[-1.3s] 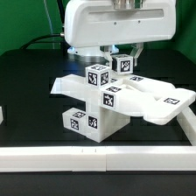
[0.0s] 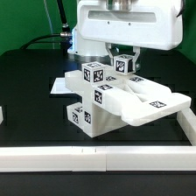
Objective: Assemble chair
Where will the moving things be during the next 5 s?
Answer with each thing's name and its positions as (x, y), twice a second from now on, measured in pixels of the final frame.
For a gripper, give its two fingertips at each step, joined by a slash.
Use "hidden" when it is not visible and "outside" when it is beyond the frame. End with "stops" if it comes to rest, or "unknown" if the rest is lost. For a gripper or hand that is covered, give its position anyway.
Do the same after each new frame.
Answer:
gripper: (119, 66)/(131, 69) (114, 65)/(138, 70) (109, 66)/(143, 68) (106, 68)/(142, 67) (107, 69)/(140, 66) (116, 68)/(130, 67) (116, 68)/(131, 68) (118, 67)/(130, 69) (121, 67)/(130, 69) (123, 66)/(132, 70) (116, 65)/(143, 70)

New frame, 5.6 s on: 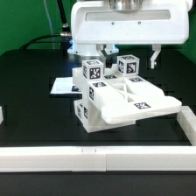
white cube nut: (128, 65) (128, 65) (128, 65) (128, 65) (128, 65) (129, 66) (130, 66) (131, 66) stops
gripper: (111, 67)/(146, 68) (111, 69)/(145, 67) (119, 68)/(135, 67) (120, 68)/(135, 68) (121, 67)/(135, 68) (122, 68)/(134, 70) (125, 67)/(134, 70) (128, 66)/(135, 71) (126, 63)/(145, 71) (120, 64)/(150, 69) (115, 65)/(151, 67)

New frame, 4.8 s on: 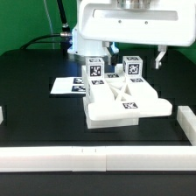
white cube nut: (133, 66) (133, 66) (133, 66) (134, 67) (134, 67) (136, 67) (139, 67) (143, 67) stops
white chair assembly: (118, 96) (118, 96) (116, 96) (114, 95) (112, 95) (112, 94) (113, 93) (116, 92) stops
gripper: (116, 64)/(151, 68) (115, 66)/(150, 67) (125, 66)/(140, 66) (125, 66)/(141, 67) (129, 66)/(141, 68) (133, 66)/(142, 69) (137, 66)/(142, 69) (142, 65)/(142, 69) (140, 63)/(145, 71) (133, 63)/(153, 71) (128, 65)/(159, 70)

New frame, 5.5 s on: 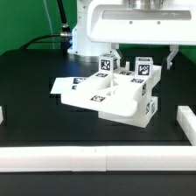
white cube nut: (144, 67) (143, 67) (143, 67) (144, 67) (146, 67) (150, 67) (153, 67) (156, 67) stops
white chair assembly: (116, 92) (116, 92) (116, 92) (117, 92) (119, 92) (122, 92) (125, 92) (127, 91) stops
gripper: (125, 66)/(162, 68) (134, 67)/(151, 68) (135, 67)/(150, 68) (137, 66)/(150, 69) (140, 65)/(150, 69) (145, 65)/(151, 70) (151, 65)/(152, 70) (151, 63)/(153, 71) (145, 63)/(160, 73) (139, 64)/(167, 72) (140, 66)/(173, 70)

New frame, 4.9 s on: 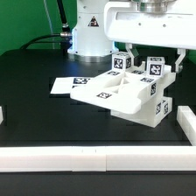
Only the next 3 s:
white chair assembly: (127, 91) (127, 91) (127, 91) (128, 90) (132, 87) (136, 84) (138, 82)
gripper: (140, 66)/(172, 70) (138, 67)/(174, 69) (147, 68)/(164, 69) (149, 67)/(163, 69) (151, 66)/(163, 70) (153, 66)/(162, 70) (155, 66)/(161, 71)

